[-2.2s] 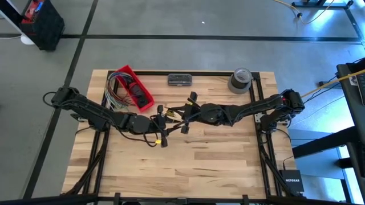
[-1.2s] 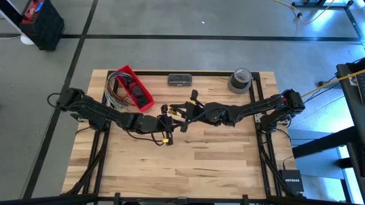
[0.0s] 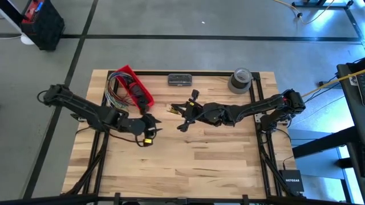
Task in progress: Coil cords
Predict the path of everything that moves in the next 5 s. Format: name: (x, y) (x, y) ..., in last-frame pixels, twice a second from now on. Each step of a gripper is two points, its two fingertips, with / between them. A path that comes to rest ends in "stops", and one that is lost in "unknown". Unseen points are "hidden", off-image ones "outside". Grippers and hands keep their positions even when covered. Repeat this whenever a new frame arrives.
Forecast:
robot's left gripper: (161, 122)/(162, 128) (171, 123)/(171, 129) (181, 121)/(182, 126) (182, 121)/(182, 121) (168, 114)/(168, 114) (163, 121)/(163, 121) (168, 122)/(168, 122) (178, 119)/(178, 119) (180, 117)/(181, 118) stops
robot's right gripper: (172, 104)/(172, 104) (172, 105)/(172, 105) (172, 105)/(172, 105) (172, 105)/(172, 105) (174, 112)/(174, 112) (175, 117)/(175, 117) (171, 109)/(171, 109) (170, 109)/(170, 108) (168, 107)/(168, 107) (166, 104)/(166, 104) (165, 100)/(165, 100)

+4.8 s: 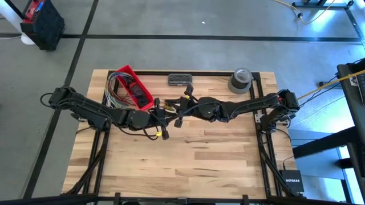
yellow cord on a small winder: (168, 108) (167, 106) (171, 101) (178, 104) (185, 116) (187, 121) (185, 123) (184, 120) (180, 116) (177, 115) (175, 113)
robot's left gripper: (181, 117)/(181, 117) (181, 118)/(181, 118) (181, 118)/(181, 118) (180, 118)/(180, 118) (177, 119)/(177, 119) (175, 119)/(175, 119) (170, 117)/(170, 117) (165, 114)/(165, 114) (170, 121)/(170, 121) (175, 122)/(175, 122) (182, 121)/(182, 121)
robot's right gripper: (165, 101)/(165, 101) (164, 99)/(164, 99) (170, 93)/(170, 93) (179, 97)/(179, 97) (182, 109)/(182, 109) (184, 115)/(184, 115) (183, 116)/(183, 116) (184, 117)/(184, 117) (176, 110)/(176, 110) (174, 109)/(174, 109) (173, 108)/(173, 108)

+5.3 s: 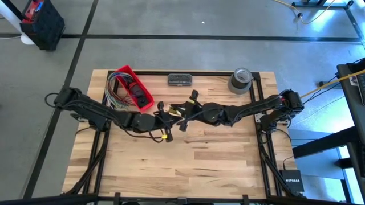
yellow cord on a small winder: (173, 111) (172, 109) (179, 101) (183, 106) (186, 111) (189, 116) (189, 117) (189, 117) (189, 118) (187, 119) (185, 120)
robot's left gripper: (182, 119)/(182, 119) (183, 119)/(183, 119) (181, 118)/(181, 118) (179, 119)/(180, 122) (185, 120)/(186, 125) (193, 124)/(193, 129) (197, 129)/(197, 134) (198, 131)/(198, 133) (179, 122)/(179, 122) (166, 120)/(166, 120) (163, 112)/(163, 112)
robot's right gripper: (171, 105)/(171, 105) (170, 102)/(170, 102) (180, 95)/(180, 95) (180, 103)/(180, 103) (189, 105)/(189, 105) (191, 111)/(191, 111) (191, 111)/(191, 111) (191, 111)/(191, 111) (190, 112)/(190, 112) (184, 114)/(184, 114) (183, 115)/(183, 115)

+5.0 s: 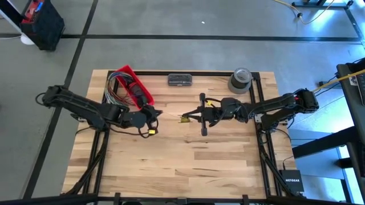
yellow cord on a small winder: (185, 120) (180, 116) (175, 113) (171, 112) (170, 109) (173, 104) (180, 102) (186, 97) (190, 101) (186, 113) (182, 117)
robot's left gripper: (163, 112)/(163, 112) (163, 116)/(163, 116) (170, 119)/(170, 119) (176, 117)/(176, 117) (180, 116)/(180, 116) (181, 115)/(181, 115) (181, 116)/(181, 116) (181, 116)/(181, 116) (179, 116)/(179, 117) (170, 114)/(170, 114) (163, 110)/(164, 110)
robot's right gripper: (183, 115)/(183, 115) (181, 111)/(181, 111) (172, 109)/(172, 109) (170, 108)/(170, 108) (167, 103)/(167, 103) (175, 96)/(175, 96) (185, 96)/(185, 96) (191, 92)/(191, 92) (194, 94)/(194, 94) (188, 109)/(188, 109) (182, 111)/(182, 111)

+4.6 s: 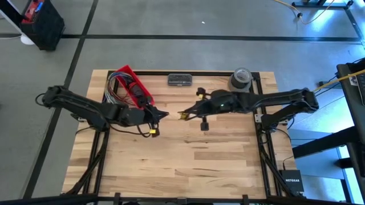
yellow cord on a small winder: (184, 116) (181, 117) (179, 116) (173, 110) (168, 106) (171, 103) (182, 97) (186, 111) (179, 111) (172, 107) (168, 105)
robot's left gripper: (169, 113)/(169, 113) (162, 107)/(162, 107) (164, 106)/(164, 106) (173, 115)/(173, 115) (177, 114)/(177, 114) (179, 114)/(179, 115) (179, 115)/(179, 115) (170, 107)/(171, 107) (163, 106)/(164, 106) (173, 112)/(173, 113) (179, 114)/(179, 115)
robot's right gripper: (185, 111)/(185, 111) (182, 112)/(182, 112) (180, 112)/(180, 112) (173, 102)/(173, 102) (170, 102)/(170, 102) (173, 96)/(174, 96) (188, 91)/(188, 91) (188, 108)/(188, 107) (182, 107)/(182, 107) (173, 103)/(173, 103) (170, 102)/(170, 101)

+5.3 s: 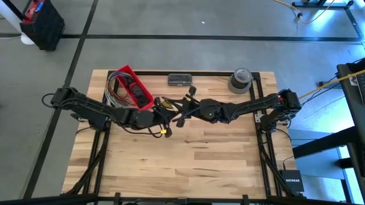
yellow cord on a small winder: (167, 104) (168, 105) (182, 88) (182, 99) (179, 101) (179, 101) (179, 108) stops
robot's left gripper: (180, 113)/(180, 113) (179, 114)/(179, 114) (177, 116)/(177, 116) (177, 116)/(177, 116) (173, 117)/(173, 118) (168, 114)/(170, 119) (180, 116)/(181, 121) (189, 122)/(190, 127) (187, 123)/(187, 128) (188, 123)/(188, 123) (181, 119)/(181, 119)
robot's right gripper: (168, 101)/(168, 101) (171, 100)/(171, 100) (184, 87)/(184, 86) (187, 94)/(187, 94) (182, 97)/(182, 97) (181, 97)/(182, 97) (182, 103)/(182, 103) (182, 105)/(182, 105) (182, 105)/(182, 105) stops

